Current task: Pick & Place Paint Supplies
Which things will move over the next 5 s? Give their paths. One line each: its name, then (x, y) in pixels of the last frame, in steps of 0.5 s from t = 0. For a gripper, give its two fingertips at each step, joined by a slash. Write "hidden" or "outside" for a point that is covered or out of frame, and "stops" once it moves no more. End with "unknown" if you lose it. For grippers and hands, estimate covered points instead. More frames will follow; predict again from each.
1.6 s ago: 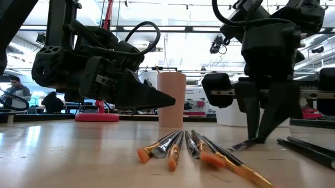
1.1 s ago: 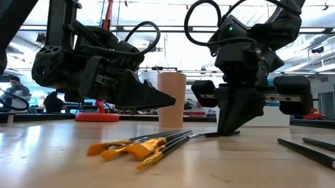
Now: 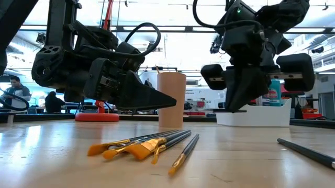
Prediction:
thin black brush with silver ferrule: (224, 110) (210, 98) (196, 85) (186, 75) (183, 69) (182, 67) (182, 65) (176, 64) (165, 63) (163, 76) (167, 95)
robot's left gripper: (176, 104)/(172, 102) (190, 91)/(188, 92) (190, 80)/(190, 82) (190, 79)/(190, 81) (189, 74)/(189, 76) (187, 63)/(188, 66) (187, 65)/(187, 66) (185, 36)/(186, 36) (168, 42)/(168, 42) (166, 61)/(167, 60) (168, 53)/(170, 51)
robot's right gripper: (231, 110)/(229, 110) (201, 82)/(199, 82) (198, 83)/(197, 83) (196, 80)/(194, 80) (193, 75)/(192, 75) (190, 71)/(189, 71) (191, 72)/(190, 72) (182, 55)/(181, 55) (213, 46)/(211, 47) (215, 51)/(212, 53) (238, 31)/(223, 39)

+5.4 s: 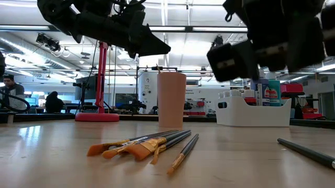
thick black brush with silver ferrule: (309, 154) (308, 154) (269, 153) (213, 103) hidden hidden hidden hidden hidden hidden (163, 75)
robot's left gripper: (169, 51)/(171, 49) (170, 46)/(172, 44) (171, 41)/(173, 38) (174, 30)/(173, 23) (173, 32)/(172, 28) (175, 6)/(174, 4) outside outside outside (173, 30)/(173, 29) (161, 66)/(163, 65)
robot's right gripper: (288, 69)/(256, 77) (306, 153)/(279, 151) (290, 167)/(284, 167) (221, 108)/(220, 108) (196, 29)/(196, 29) outside outside outside (187, 2)/(186, 4) (194, 58)/(196, 55) (193, 60)/(193, 60)

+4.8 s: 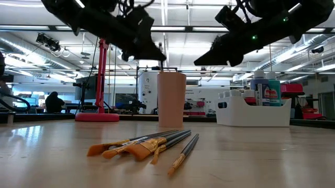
round brush with gold ferrule: (184, 154) (184, 154) (184, 154) (184, 154) (181, 151) (160, 148) (163, 96) (184, 34) (206, 1) (215, 3) (214, 6)
angled orange-bristled brush: (131, 142) (131, 142) (131, 142) (131, 142) (131, 142) (112, 135) (105, 133) stops
oval orange-bristled brush: (141, 144) (141, 144) (141, 144) (141, 144) (141, 144) (124, 137) (118, 134) stops
wide flat orange-bristled brush: (157, 144) (157, 144) (157, 144) (157, 144) (157, 144) (151, 138) (149, 136) stops
brush with bent gold ferrule: (170, 145) (170, 145) (170, 145) (170, 145) (170, 145) (163, 141) (160, 140) stops
flat brush with silver ferrule: (143, 140) (143, 140) (143, 140) (143, 140) (143, 140) (134, 134) (131, 132) stops
dark brush with silver ferrule: (154, 140) (154, 140) (154, 140) (154, 140) (154, 140) (137, 137) (131, 135) stops
robot's left gripper: (165, 58)/(166, 58) (162, 64)/(164, 63) (163, 61)/(165, 61) (164, 61)/(165, 60) (163, 62)/(165, 61) (163, 62)/(165, 62) (165, 61)/(167, 61) (172, 49)/(172, 49) (179, 20)/(179, 20) outside outside
robot's right gripper: (194, 63)/(196, 62) (210, 37)/(200, 42) (224, 67)/(204, 71) (209, 121)/(187, 122) (207, 148)/(190, 146) (205, 156)/(203, 155) (208, 101)/(208, 101) (196, 19)/(195, 19) outside outside outside

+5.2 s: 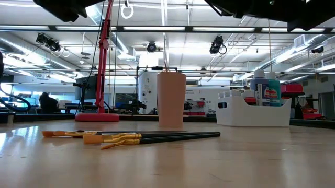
round brush with gold ferrule: (212, 6) (237, 111) (235, 139) (221, 138) (209, 137) (213, 124) (222, 85) hidden (198, 2) (198, 2) (189, 10)
robot's left gripper: outside outside (179, 1)/(179, 1) outside outside outside outside outside outside outside outside
robot's right gripper: outside (200, 4)/(200, 4) (217, 31)/(212, 32) (237, 116)/(223, 114) (245, 141)/(232, 139) (241, 144)/(239, 144) (239, 47)/(239, 47) outside (203, 0)/(203, 0) (202, 7)/(202, 7) (198, 14)/(198, 15)

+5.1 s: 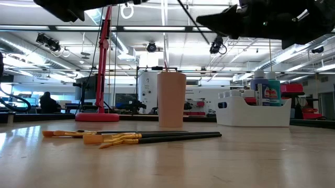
round brush with gold ferrule: (187, 13) (175, 32) (167, 56) (166, 81) (164, 92) stops
robot's left gripper: outside outside (174, 37)/(174, 37) (174, 45)/(175, 45) (157, 28)/(157, 28) (140, 46)/(141, 46) (141, 50)/(141, 50) (143, 46)/(143, 46) stops
robot's right gripper: (197, 20)/(196, 21) (195, 45)/(195, 44) (196, 48)/(196, 48) (196, 49)/(196, 48) (196, 49)/(196, 48) (196, 49)/(196, 48) (196, 49)/(196, 48) (196, 49)/(196, 48) (196, 49)/(196, 48) (196, 49)/(196, 48) (197, 49)/(197, 51)

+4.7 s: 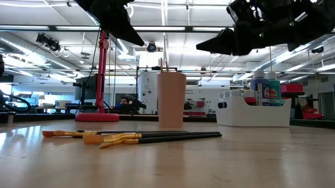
robot's left gripper: (143, 44)/(143, 44) (143, 45)/(143, 45) (143, 45)/(143, 45) (143, 45)/(143, 45) (149, 37)/(149, 37) (161, 14)/(162, 14) (164, 6)/(164, 6) (162, 13)/(162, 13) (163, 10)/(163, 10) stops
robot's right gripper: (196, 48)/(196, 48) (205, 54)/(204, 56) (247, 21)/(242, 30) (277, 51)/(271, 58) (306, 72)/(303, 79) outside outside outside outside outside outside

